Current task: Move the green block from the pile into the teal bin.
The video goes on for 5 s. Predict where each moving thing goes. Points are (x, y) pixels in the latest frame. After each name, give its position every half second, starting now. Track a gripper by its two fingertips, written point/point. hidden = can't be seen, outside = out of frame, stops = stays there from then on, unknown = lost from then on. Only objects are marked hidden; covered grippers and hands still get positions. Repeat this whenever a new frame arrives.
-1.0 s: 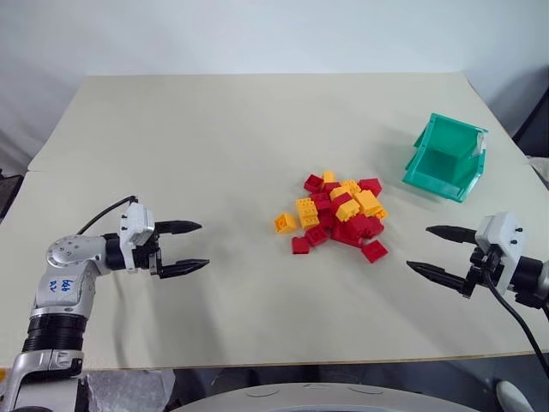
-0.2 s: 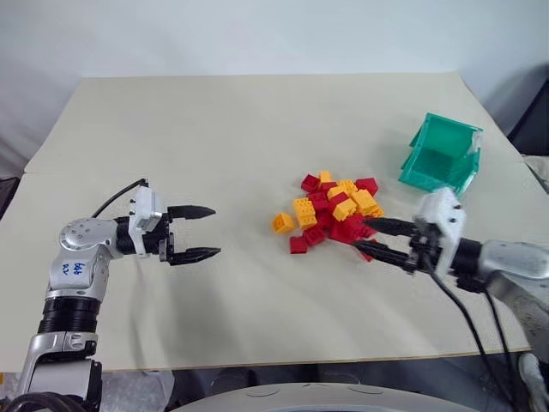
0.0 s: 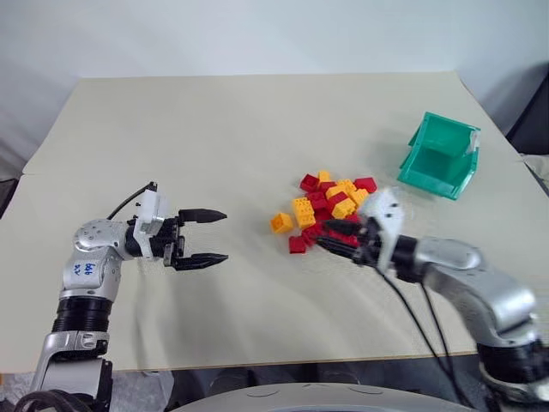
red and yellow block stack: (341, 206) (348, 199) (355, 201) (356, 202) (360, 202) (364, 200) hidden (425, 211) (425, 210) hidden hidden
yellow and red block pair: (362, 201) (354, 188) (356, 187) (355, 186) (359, 186) (359, 185) (367, 181) (370, 180) (368, 180) (368, 179) (354, 176)
long yellow and red block stack: hidden hidden hidden (371, 215) (374, 215) hidden hidden (395, 205) (395, 204) (397, 206) hidden
small red block: (353, 226) hidden hidden (357, 223) (360, 222) (364, 223) (376, 229) (384, 237) stops
left gripper: (228, 216)/(229, 257) (233, 217)/(232, 259) (233, 219)/(233, 261) (240, 215)/(240, 256) (241, 217)/(242, 257) (240, 216)/(243, 257) (241, 215)/(244, 257) (243, 214)/(246, 255) (248, 210)/(250, 251) (240, 215)/(244, 256) (239, 214)/(243, 256)
right gripper: (322, 222)/(312, 239) (318, 204)/(308, 217) (330, 205)/(319, 224) (402, 218)/(382, 250) (350, 220)/(345, 229) (342, 203)/(338, 208) (372, 198)/(365, 208) (410, 203)/(397, 223) (407, 177)/(378, 209) (380, 183)/(360, 210) (366, 188)/(345, 215)

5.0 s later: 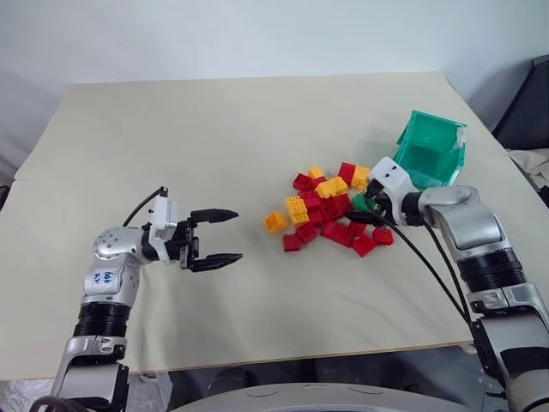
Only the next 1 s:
green block: (363, 203) (385, 189) (443, 148)
left gripper: (239, 214)/(243, 256) (251, 212)/(255, 252) (274, 197)/(281, 236)
right gripper: (366, 188)/(345, 215) (389, 177)/(371, 192) (446, 137)/(431, 148)

